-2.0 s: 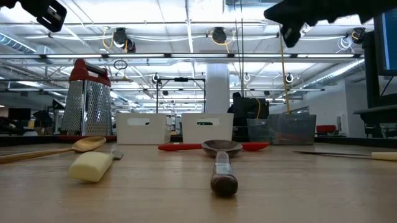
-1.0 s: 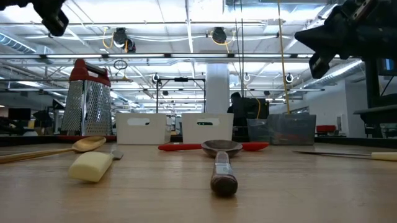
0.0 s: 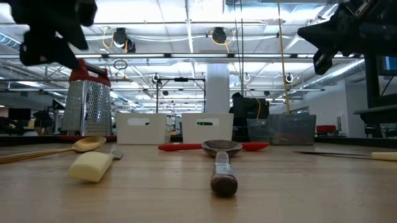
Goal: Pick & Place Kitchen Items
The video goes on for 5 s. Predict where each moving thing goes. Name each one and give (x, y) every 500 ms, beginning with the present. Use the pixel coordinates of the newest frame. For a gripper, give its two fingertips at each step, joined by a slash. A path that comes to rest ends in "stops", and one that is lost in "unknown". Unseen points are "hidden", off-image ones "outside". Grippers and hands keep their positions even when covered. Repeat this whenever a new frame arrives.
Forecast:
light wooden spoon: (55, 151) (55, 151) (55, 151) (55, 151) (55, 150) (55, 149) (55, 146) (57, 144) (58, 149) (45, 127) (133, 39)
robot's left gripper: (82, 70)/(88, 51) (96, 108)/(107, 99) (95, 116)/(102, 110) (95, 125)/(99, 121) (97, 127)/(98, 123) (93, 139)/(93, 136) (92, 155)/(93, 153) (94, 153)/(94, 153) (88, 152)/(88, 152) (77, 125)/(77, 125) (144, 43)/(144, 43)

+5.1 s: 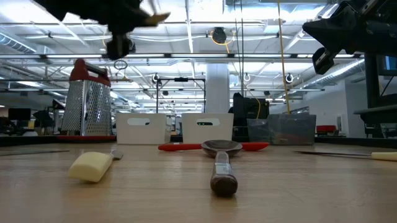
light wooden spoon: (156, 18) (193, 28) (217, 68) (217, 95) (214, 92) (206, 88) (205, 91) (210, 102) (211, 109) (211, 110) (212, 115)
robot's left gripper: (158, 22)/(158, 22) (171, 33)/(171, 33) (199, 62)/(199, 62) (198, 100)/(198, 100) (196, 90)/(196, 90) (184, 91)/(184, 91) (188, 95)/(188, 95) (199, 107)/(199, 107) (195, 112)/(195, 112) (193, 113)/(193, 113) (191, 115)/(195, 113)

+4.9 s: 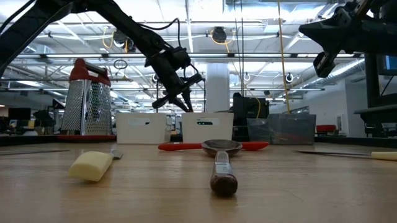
light wooden spoon: (211, 114) (216, 121) stops
red silicone spoon: (213, 147) (213, 147) (213, 147) (213, 147) (213, 147) (213, 147) (213, 147) (213, 146) (203, 133) (196, 131) (193, 139)
robot's left gripper: (192, 115)/(194, 113) (191, 108)/(197, 104) (189, 67)/(193, 62) (190, 58)/(192, 54) (191, 90)/(193, 85) (190, 112)/(195, 107) (186, 141)/(191, 139) (173, 166)/(176, 167) (173, 153)/(174, 153) (175, 76)/(175, 76) (179, 53)/(179, 52)

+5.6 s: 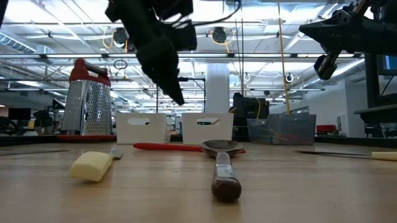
robot's left gripper: (184, 105)/(184, 104) (187, 143)/(184, 146) (180, 169)/(178, 171) (183, 161)/(183, 161) (184, 146)/(184, 146) (187, 134)/(187, 134) (212, 125)/(216, 126) (203, 146)/(207, 150) (203, 164)/(204, 165) (203, 163)/(203, 163) (199, 131)/(202, 132)

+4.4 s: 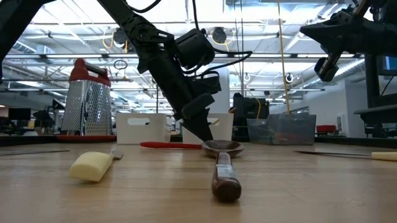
red silicone spoon: (189, 146) (189, 146) (189, 146) (189, 146) (189, 146) (193, 146) (197, 145) (197, 144) (198, 144) (199, 144) (205, 139)
robot's left gripper: (205, 162)/(205, 162) (200, 142)/(202, 143) (162, 123)/(164, 122) (157, 133)/(159, 134) (148, 160)/(151, 164) (164, 161)/(165, 162) (162, 159)/(162, 160) (164, 154)/(165, 155) (166, 150)/(166, 151) (167, 149)/(168, 150) (175, 142)/(175, 142)

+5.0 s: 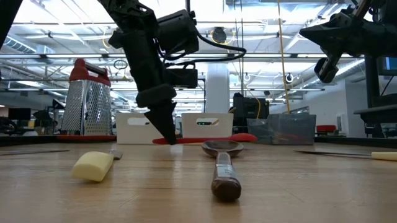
red silicone spoon: (205, 139) (223, 116) (222, 89) (211, 90) (200, 91) (197, 89) (200, 85) (203, 90) (207, 108) (212, 117) (214, 122)
robot's left gripper: (175, 142)/(175, 142) (194, 120)/(195, 120) (202, 90)/(204, 89) (187, 82)/(190, 80) (180, 85)/(183, 84) (179, 85)/(183, 84) (192, 74)/(195, 72) (208, 81)/(210, 80) (213, 100)/(215, 99) (214, 101)/(218, 99) (209, 103)/(218, 98)
robot's right gripper: (300, 34)/(300, 34) (300, 34)/(300, 34) (300, 34)/(300, 34) (300, 34)/(300, 34) (305, 30)/(305, 30) (310, 74)/(310, 74) stops

